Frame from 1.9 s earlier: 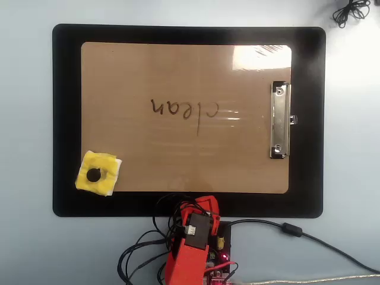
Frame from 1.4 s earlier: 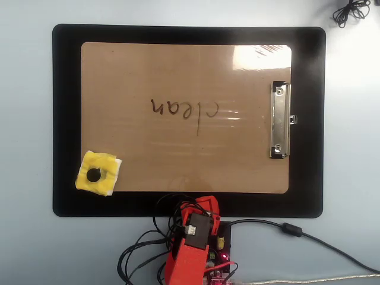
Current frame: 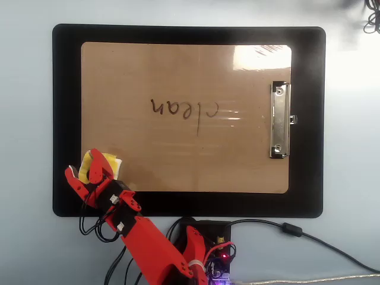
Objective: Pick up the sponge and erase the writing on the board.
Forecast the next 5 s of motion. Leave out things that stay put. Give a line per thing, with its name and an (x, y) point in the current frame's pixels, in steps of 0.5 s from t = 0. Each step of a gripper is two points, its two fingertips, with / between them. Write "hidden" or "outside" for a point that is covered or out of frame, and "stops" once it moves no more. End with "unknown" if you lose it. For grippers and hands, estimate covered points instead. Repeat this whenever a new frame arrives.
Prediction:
yellow sponge with black knob: (99, 173) (99, 173) (99, 173) (121, 153) (177, 139) (208, 142) (211, 139) (220, 131) (207, 129) (193, 137) (193, 153)
red robot gripper: (69, 167)/(93, 150) (76, 171)/(95, 155) (83, 175)/(98, 160) (110, 154)/(125, 144) (165, 135)/(183, 130) (196, 132)/(212, 129) (203, 125)/(216, 124) (213, 118)/(227, 118) (200, 115)/(214, 115) (184, 122)/(198, 121) (185, 139)/(198, 138)

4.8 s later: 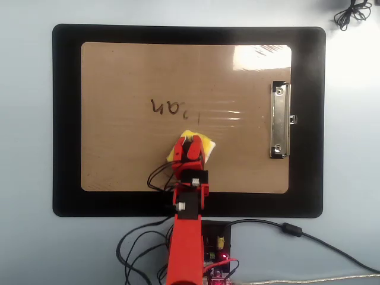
yellow sponge with black knob: (191, 152) (198, 156) (203, 158) (198, 155) (191, 130) (182, 100) (174, 105) (164, 110) (151, 100) (142, 98) (125, 126)
red robot gripper: (182, 137)/(195, 136) (192, 141)/(204, 141) (198, 144)/(210, 144) (191, 141)/(204, 140) (184, 116)/(197, 115) (176, 86)/(189, 85) (167, 91)/(180, 89) (156, 96)/(169, 94) (142, 86)/(154, 84) (131, 83)/(144, 80) (110, 113)/(122, 109)

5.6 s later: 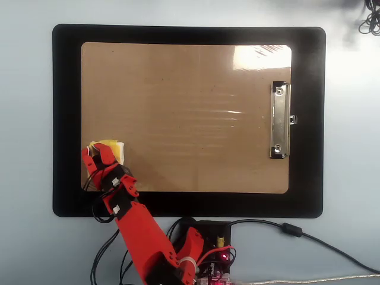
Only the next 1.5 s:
red robot gripper: (85, 149)/(96, 144) (88, 163)/(116, 152) (189, 179)/(212, 183) (187, 182)/(211, 185)

